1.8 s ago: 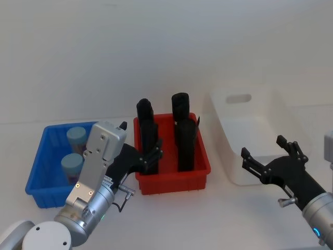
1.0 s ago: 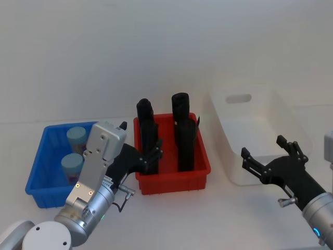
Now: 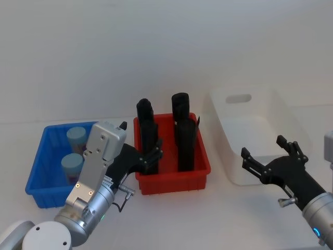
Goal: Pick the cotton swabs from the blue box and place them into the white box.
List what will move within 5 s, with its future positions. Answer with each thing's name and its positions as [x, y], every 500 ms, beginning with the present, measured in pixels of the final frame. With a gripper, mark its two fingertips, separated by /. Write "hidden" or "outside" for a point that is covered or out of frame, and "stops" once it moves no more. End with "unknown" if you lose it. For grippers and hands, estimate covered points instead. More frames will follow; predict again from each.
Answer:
cotton swab jar with blue lid: [74, 170] [74, 170] hidden hidden hidden [74, 170] [74, 170] [80, 157] [87, 144] [100, 130] [119, 128]
robot's left gripper: [124, 126]/[158, 142] [114, 124]/[148, 139] [95, 125]/[127, 137] [74, 137]/[105, 146] [60, 150]/[90, 157] [54, 159]/[85, 163] [60, 161]/[85, 164] [67, 154]/[86, 158] [73, 128]/[93, 134] [87, 114]/[107, 123] [110, 112]/[128, 124]

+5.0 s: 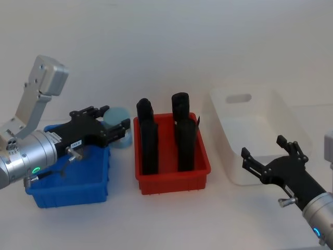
cotton swab jar with blue lid: [118, 128] [132, 130] [140, 132] [142, 132] [142, 132] [142, 132] [142, 132] [141, 132] [141, 131] [169, 124] [208, 114]
robot's left gripper: [108, 112]/[126, 124] [125, 112]/[142, 126] [130, 112]/[146, 127] [132, 113]/[148, 128] [132, 113]/[148, 128] [133, 113]/[148, 128] [133, 113]/[148, 128] [132, 113]/[148, 128] [129, 110]/[151, 132] stops
robot's right gripper: [244, 151]/[277, 139] [241, 152]/[275, 139] [216, 159]/[248, 141] [178, 166]/[206, 141] [155, 165]/[181, 138] [140, 162]/[166, 135] [130, 157]/[156, 130] [128, 149]/[144, 131] [126, 147]/[143, 129] [142, 139]/[160, 123] [186, 125]/[206, 113]

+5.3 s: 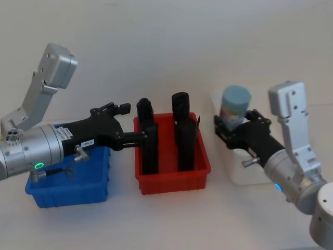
cotton swab jar with blue lid: [234, 108] [263, 110] [262, 115] [249, 145] [246, 154] stops
robot's left gripper: [128, 110]/[152, 132] [128, 110]/[152, 132] [128, 110]/[152, 132] [128, 110]/[152, 132] [128, 110]/[152, 132] [128, 110]/[152, 132] [128, 110]/[152, 133] [128, 114]/[155, 136] [127, 119]/[157, 138] [125, 124]/[158, 141] [124, 127]/[158, 143]
robot's right gripper: [220, 118]/[242, 109] [249, 119]/[270, 113] [246, 124]/[266, 119] [239, 131]/[262, 123] [236, 129]/[264, 120] [242, 111]/[272, 103] [245, 108]/[276, 100] [247, 120]/[278, 112] [247, 133]/[279, 123] [245, 147]/[278, 136] [244, 151]/[277, 139]

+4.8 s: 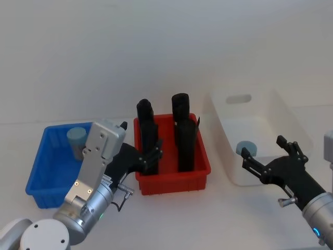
black folded umbrella: [186, 146] [186, 146] [186, 146] [186, 146] [186, 146] [186, 146] [186, 146] [186, 146] [187, 143] [188, 129] [200, 118]
robot's right gripper: [244, 151]/[277, 139] [244, 151]/[278, 139] [240, 150]/[273, 137] [223, 146]/[254, 132] [203, 142]/[230, 127] [188, 142]/[214, 127] [178, 142]/[202, 126] [171, 140]/[195, 124] [173, 134]/[187, 124] [175, 121]/[188, 112] [187, 94]/[202, 85]

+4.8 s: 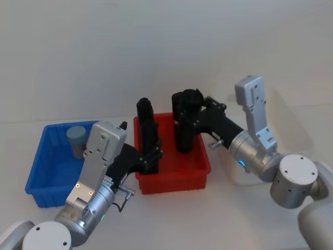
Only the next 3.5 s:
black folded umbrella: [188, 120] [217, 114] [247, 108] [276, 102] [277, 120] [277, 137] [263, 140] [249, 143]
robot's right gripper: [180, 104]/[194, 96] [206, 80]/[222, 72] [243, 74]/[261, 67] [268, 84]/[286, 78] [275, 96]/[293, 90] [273, 100]/[293, 94] [267, 103]/[298, 92] [267, 102]/[299, 91]

